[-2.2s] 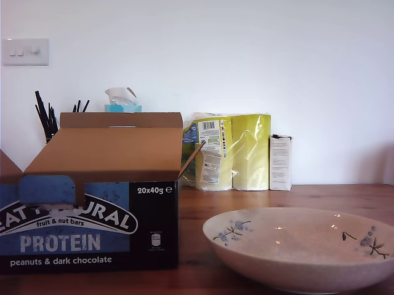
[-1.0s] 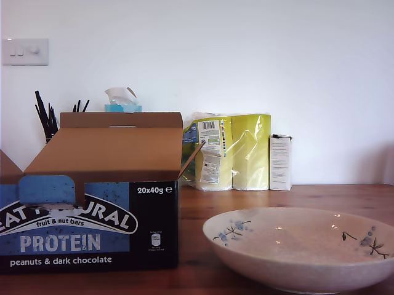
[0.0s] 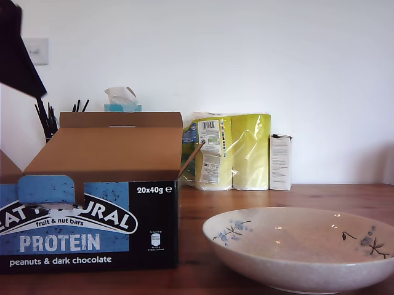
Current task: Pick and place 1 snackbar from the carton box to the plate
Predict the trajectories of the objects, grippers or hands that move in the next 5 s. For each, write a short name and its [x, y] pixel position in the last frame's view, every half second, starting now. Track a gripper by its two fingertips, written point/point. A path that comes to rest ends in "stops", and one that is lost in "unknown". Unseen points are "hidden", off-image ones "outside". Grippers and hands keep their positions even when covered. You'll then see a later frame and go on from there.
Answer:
blue wrapped snack bar: hidden hidden hidden hidden hidden hidden hidden hidden hidden [95, 133] [137, 48]
black robot gripper: [40, 98]/[46, 93] [75, 123]/[81, 119] [94, 145]/[111, 139] [103, 172]/[141, 163] [102, 199]/[148, 192] [99, 212]/[144, 207] [101, 209]/[139, 206] [104, 201]/[133, 200] [108, 194]/[128, 194] [102, 132]/[123, 134] [138, 44]/[160, 40]

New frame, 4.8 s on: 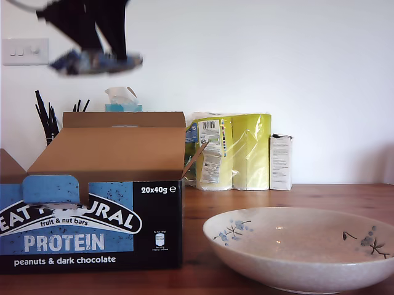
blue wrapped snack bar: [95, 63] [199, 25] [254, 99] [297, 201] [301, 226] [303, 242] [304, 246] stops
black robot gripper: [98, 60]/[122, 60] [198, 19]/[218, 10] [252, 89]/[275, 85] [295, 187]/[322, 192] [296, 209]/[324, 217] [303, 212]/[321, 215] [246, 162]/[258, 163] [172, 100]/[179, 98] [102, 58]/[107, 55] [20, 45]/[25, 41] outside

